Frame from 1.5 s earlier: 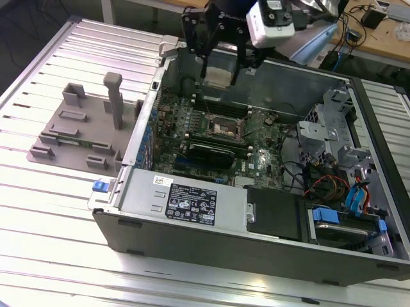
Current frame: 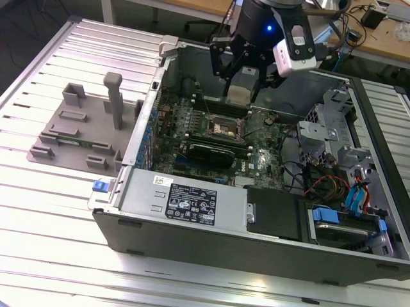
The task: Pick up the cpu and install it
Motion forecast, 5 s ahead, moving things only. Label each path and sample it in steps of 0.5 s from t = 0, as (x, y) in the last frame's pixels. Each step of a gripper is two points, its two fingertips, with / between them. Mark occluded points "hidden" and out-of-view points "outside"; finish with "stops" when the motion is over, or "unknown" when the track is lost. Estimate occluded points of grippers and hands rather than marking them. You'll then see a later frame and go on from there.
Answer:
black robot gripper: (225, 95)/(252, 101) (224, 96)/(252, 101) (224, 96)/(251, 102) (224, 97)/(250, 102) (223, 97)/(249, 103) (222, 98)/(247, 103) (221, 99)/(246, 104) stops

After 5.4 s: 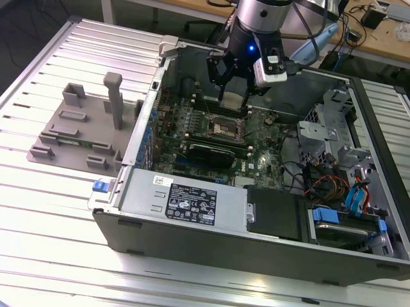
black robot gripper: (220, 100)/(243, 106) (220, 99)/(243, 106) (221, 98)/(243, 107) (221, 97)/(242, 108) (222, 97)/(241, 108) (223, 96)/(240, 109) (224, 96)/(239, 109) (225, 96)/(238, 110) (226, 96)/(237, 110) stops

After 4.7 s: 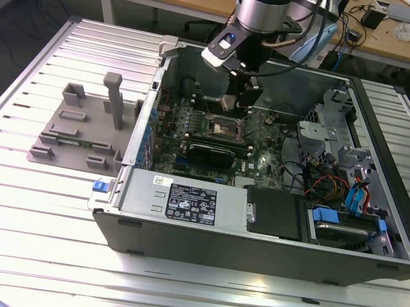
silver square CPU: (231, 103) (231, 103) (231, 104) (231, 104) (230, 106) (229, 108) (229, 108) (228, 108) (227, 112) (225, 116) (225, 117)
black robot gripper: (228, 96)/(234, 111) (229, 96)/(233, 112) (230, 97)/(231, 113) (231, 97)/(230, 113) (231, 99)/(228, 115) (230, 101)/(228, 116) (230, 101)/(227, 117) (229, 101)/(227, 117) (228, 104)/(226, 120) (227, 109)/(225, 124) (227, 110)/(224, 126)

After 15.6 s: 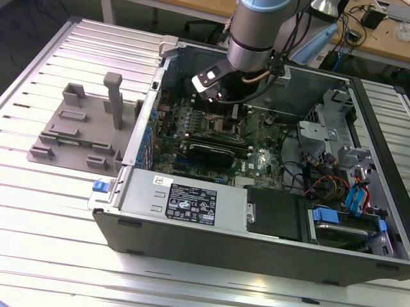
black robot gripper: (227, 117)/(225, 129) (227, 117)/(225, 128) (228, 117)/(226, 127) (228, 115)/(226, 124) (229, 112)/(227, 122) (229, 110)/(227, 120) stops

